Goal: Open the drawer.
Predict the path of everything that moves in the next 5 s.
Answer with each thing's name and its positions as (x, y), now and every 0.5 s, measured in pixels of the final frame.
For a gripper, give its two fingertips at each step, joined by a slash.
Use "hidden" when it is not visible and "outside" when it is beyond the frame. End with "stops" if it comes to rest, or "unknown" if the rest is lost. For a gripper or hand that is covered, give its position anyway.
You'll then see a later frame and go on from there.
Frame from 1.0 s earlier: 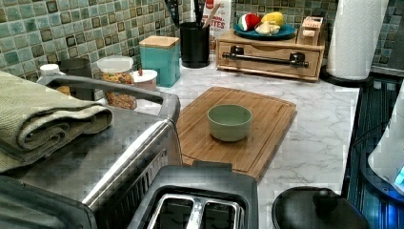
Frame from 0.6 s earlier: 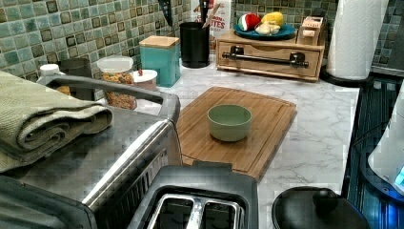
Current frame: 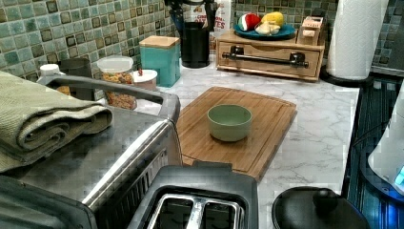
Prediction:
black robot gripper: (181, 35)/(211, 30) (201, 42)/(219, 37) (220, 43)/(232, 35) (229, 42)/(240, 33) (240, 47)/(248, 37) (251, 53)/(256, 42) (254, 60)/(260, 48) (251, 66)/(257, 54) (252, 76)/(258, 63) (255, 79)/(259, 71) (254, 82)/(255, 78)

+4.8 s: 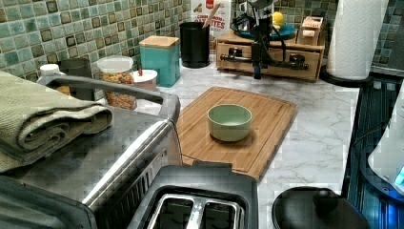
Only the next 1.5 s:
wooden drawer with black handle: (271, 54) (268, 60) (263, 66) (261, 68)
black robot gripper: (257, 78)/(259, 74) (248, 88)/(250, 83) (241, 97)/(242, 92) (237, 100)/(239, 95)

